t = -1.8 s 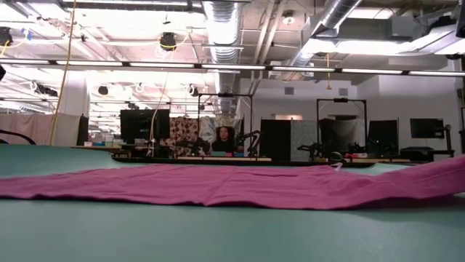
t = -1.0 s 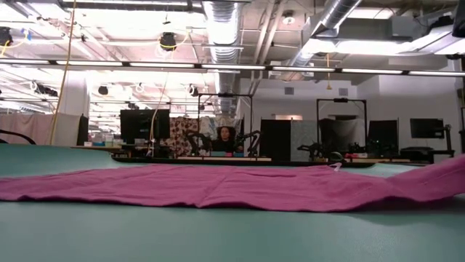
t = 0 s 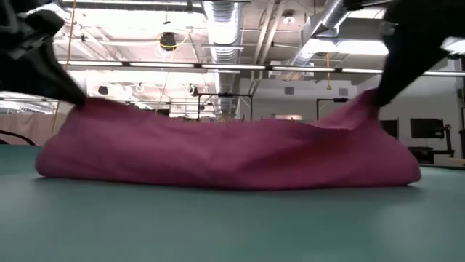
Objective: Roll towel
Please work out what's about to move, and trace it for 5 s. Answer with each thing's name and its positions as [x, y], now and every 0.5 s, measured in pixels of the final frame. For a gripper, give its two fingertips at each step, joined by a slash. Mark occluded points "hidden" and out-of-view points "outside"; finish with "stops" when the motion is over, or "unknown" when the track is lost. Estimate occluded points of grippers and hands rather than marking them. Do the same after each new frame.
pink towel: [228, 151] [229, 147] [230, 144] [231, 145] [237, 149] [243, 151] [242, 151] [242, 152] [243, 154] stops
robot's left gripper: [88, 97]/[88, 97] [121, 89]/[121, 89] [132, 91]/[132, 91] [142, 87]/[142, 87] [162, 104]/[162, 104] [168, 103]/[168, 103] [173, 103]/[173, 103] [164, 117]/[164, 117] [165, 118]/[165, 118] [164, 120]/[164, 120] [162, 121]/[162, 121]
robot's right gripper: [370, 112]/[370, 111] [337, 114]/[338, 113] [324, 97]/[324, 97] [321, 102]/[322, 101] [320, 102]/[320, 102] [318, 101]/[319, 101] [317, 104]/[317, 103] [332, 119]/[333, 119] [333, 124]/[334, 123] [328, 127]/[329, 127] [328, 131]/[333, 127]

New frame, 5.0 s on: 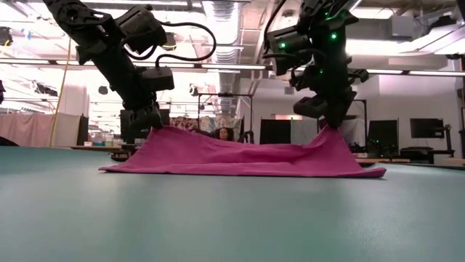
pink towel: [242, 157] [233, 162] [226, 167] [229, 168] [234, 170] [234, 170] [235, 170] [226, 170] [208, 172] stops
robot's left gripper: [162, 121]/[162, 121] [160, 123]/[160, 123] [157, 131]/[157, 131] [148, 133]/[149, 135] [176, 131]/[176, 132] [165, 131]/[161, 129] [157, 147]/[155, 147] [132, 178]/[131, 178] [134, 115]/[132, 109] [195, 81]/[194, 79] [182, 127]/[182, 127]
robot's right gripper: [328, 131]/[333, 127] [314, 135]/[323, 127] [313, 161]/[321, 154] [319, 170]/[327, 164] [303, 157]/[312, 152] [237, 147]/[247, 143] [236, 172]/[245, 168] [230, 158]/[240, 155] [238, 142]/[250, 144] [237, 135]/[245, 137] [240, 169]/[241, 169]

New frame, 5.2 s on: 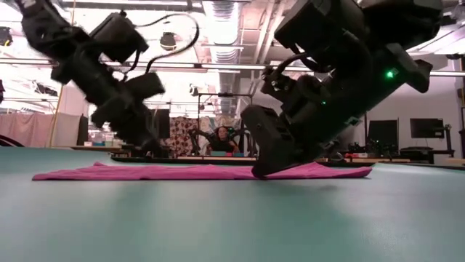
pink towel: [206, 172] [203, 174] [185, 183] [187, 183] [196, 183] [215, 183] [212, 188] [203, 191] stops
robot's left gripper: [165, 150]/[165, 151] [145, 176]/[145, 176] [194, 106]/[194, 106] [213, 150]/[213, 150] [194, 190]/[194, 190] [190, 194]/[190, 194] [178, 176]/[178, 176] [186, 119]/[186, 119] [173, 127]/[165, 129] [181, 152]/[172, 156] [183, 165]/[174, 169]
robot's right gripper: [247, 176]/[247, 176] [244, 171]/[244, 171] [253, 166]/[253, 167] [272, 178]/[272, 178] [278, 183]/[278, 183] [274, 179]/[275, 179] [283, 181]/[284, 181] [277, 128]/[285, 127] [287, 146]/[300, 142] [280, 153]/[292, 148] [292, 183]/[303, 176]

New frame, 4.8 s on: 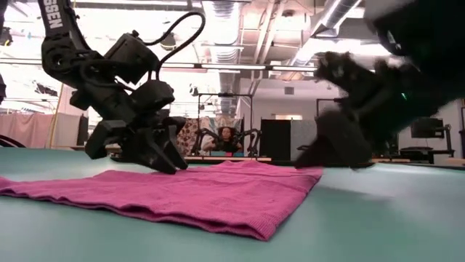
pink towel: [203, 191] [205, 191] [204, 191] [201, 191] [194, 189] [198, 175] [221, 144] [244, 114] [236, 121] [221, 138] [206, 155]
robot's left gripper: [185, 163]/[176, 167] [180, 169]/[172, 172] [179, 171]/[170, 174] [178, 172]/[169, 175] [168, 181]/[162, 184] [173, 171]/[173, 171] [185, 117]/[185, 117] [206, 60]/[206, 60] [200, 71]/[200, 71] [144, 115]/[144, 115] [75, 130]/[54, 130]
robot's right gripper: [287, 167]/[299, 160] [292, 195]/[303, 188] [286, 152]/[297, 147] [276, 187]/[286, 180] [284, 203]/[289, 200] [276, 181]/[276, 181] [273, 114]/[273, 114] [269, 54]/[269, 54] [249, 53]/[249, 53] [204, 93]/[206, 92] [194, 130]/[199, 129]

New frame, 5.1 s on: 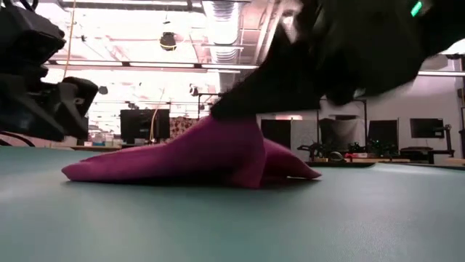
pink towel: [203, 159] [197, 175] [196, 178] stops
robot's left gripper: [86, 131]/[68, 133] [95, 144]/[77, 149] [100, 152]/[88, 149] [104, 158]/[96, 153] [101, 157]/[93, 149] [112, 158]/[107, 150] [105, 162]/[100, 154] [105, 165]/[99, 157] [104, 165]/[100, 153] [109, 169]/[107, 160] [93, 161]/[89, 147]
robot's right gripper: [203, 113]/[208, 113] [216, 102]/[231, 105] [213, 109]/[228, 113] [217, 119]/[231, 121] stops

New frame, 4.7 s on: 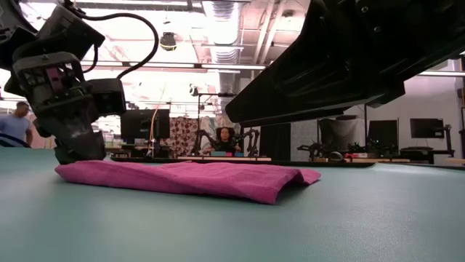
robot's left gripper: [102, 167]/[99, 155] [97, 156]/[94, 141] [131, 155]/[130, 146] [123, 170]/[123, 163] [116, 153]/[117, 139] [97, 155]/[99, 140] [94, 156]/[97, 141] [100, 151]/[101, 136] [98, 147]/[99, 131] [89, 161]/[91, 146] [91, 165]/[93, 149]
robot's right gripper: [216, 117]/[231, 124] [216, 117]/[231, 124] [214, 117]/[230, 125] [212, 118]/[228, 126] [212, 117]/[229, 126] [210, 114]/[227, 124] stops

